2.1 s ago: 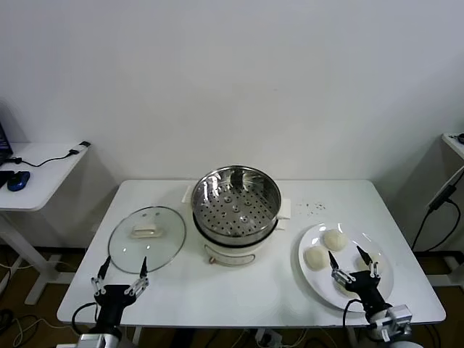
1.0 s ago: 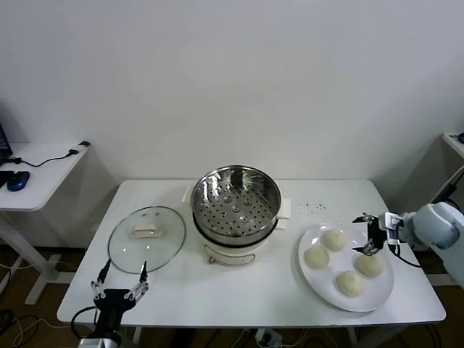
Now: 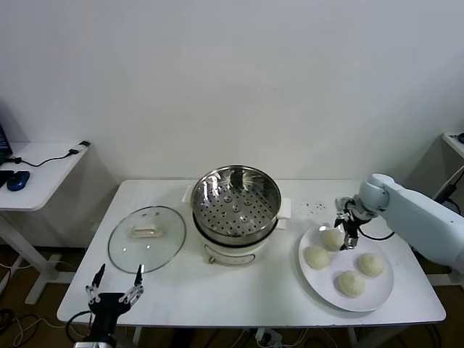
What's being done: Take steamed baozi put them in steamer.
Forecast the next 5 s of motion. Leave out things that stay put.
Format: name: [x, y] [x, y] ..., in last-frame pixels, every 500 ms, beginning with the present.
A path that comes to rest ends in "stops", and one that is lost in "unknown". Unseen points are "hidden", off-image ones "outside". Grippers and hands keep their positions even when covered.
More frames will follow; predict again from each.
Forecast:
white baozi: [334, 240] [331, 228] [328, 215] [303, 181] [260, 168] [241, 180] [239, 191] stops
robot's left gripper: [119, 268] [120, 270] [120, 272] [120, 274] [122, 275] [122, 275] [122, 276] [122, 276] [124, 274] [125, 276] [124, 280]
robot's right gripper: [339, 238] [338, 240] [334, 221] [300, 164] [248, 166] [238, 182] [241, 189] [245, 176] [286, 162] [338, 220] [336, 254]

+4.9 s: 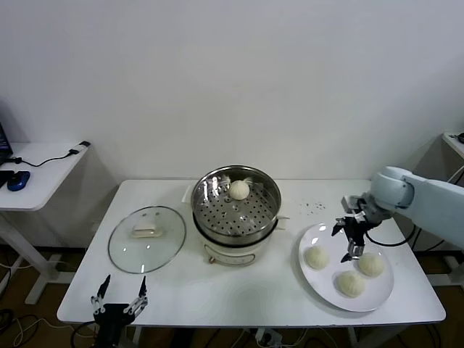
white baozi: [317, 257] [318, 255] [318, 253] [319, 251] [301, 194] [257, 165] [230, 188] [218, 202] [216, 206] stops
robot's right gripper: [339, 252] [325, 257] [318, 258] [323, 246] [311, 185] [253, 169] [222, 193] [219, 203] [219, 201] [257, 187] [323, 218]

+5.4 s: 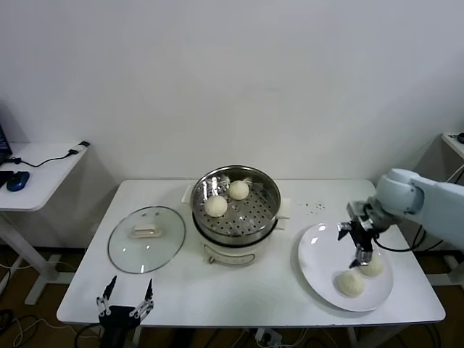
white baozi: [351, 283] [351, 283] [351, 283] [349, 281] [336, 239] [295, 229] [254, 219] [235, 225] stops
robot's left gripper: [131, 281] [132, 283] [131, 284] [131, 285] [131, 286] [133, 289] [135, 289] [132, 293] [131, 294] [131, 291] [134, 286]
robot's right gripper: [349, 258] [354, 280] [353, 282] [352, 281] [335, 231] [284, 183] [244, 205] [236, 227] [236, 225] [252, 190] [312, 190]

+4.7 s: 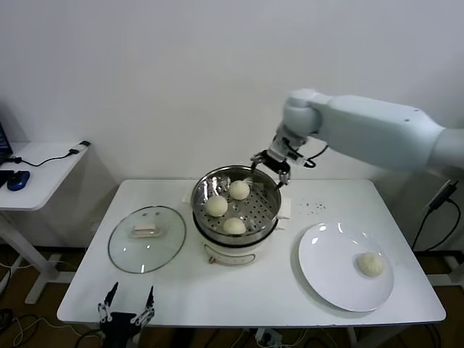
white baozi: [370, 264] [370, 264] [370, 264] [370, 264] [370, 263] [368, 260] [341, 202] [284, 172] [268, 177] [264, 191] [260, 204]
robot's left gripper: [132, 289] [134, 285] [135, 285] [135, 287] [136, 286] [136, 286] [141, 286] [145, 282] stops
robot's right gripper: [271, 180] [336, 210] [374, 250] [377, 263] [374, 264] [372, 260] [348, 205] [285, 166] [262, 188] [263, 205] [263, 202]

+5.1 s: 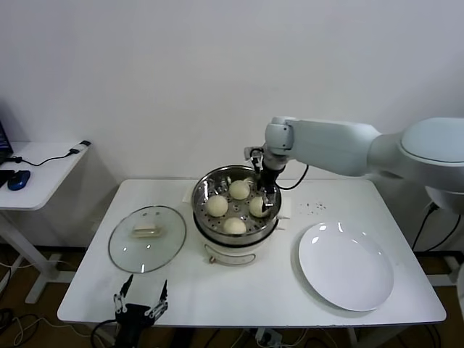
round glass lid: [147, 239] [147, 239] [147, 239] [147, 239] [147, 239] [147, 239] [147, 239] [147, 239] [147, 238] [143, 234] [128, 223]
robot's left gripper: [147, 281] [146, 279] [139, 272] [133, 270] [129, 261] [136, 242] [147, 230] [145, 222] [144, 218] [144, 214] [124, 207]
robot's right gripper: [263, 199] [273, 178] [275, 178] [282, 179] [322, 197] [341, 222] [347, 232] [348, 236] [348, 239] [349, 239] [354, 237]

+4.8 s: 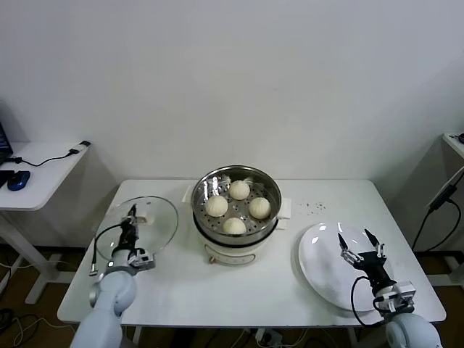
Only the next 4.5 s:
round glass lid: [136, 230] [115, 213] [153, 207] [192, 200] [231, 194] [234, 197] [237, 200] stops
robot's left gripper: [135, 211] [111, 195] [129, 171] [191, 164] [227, 171] [236, 175] [236, 178] [235, 179] [232, 181] [213, 187]
robot's right gripper: [352, 238] [354, 235] [352, 230] [356, 228] [355, 229] [357, 230] [358, 232] [358, 233] [361, 233] [365, 232]

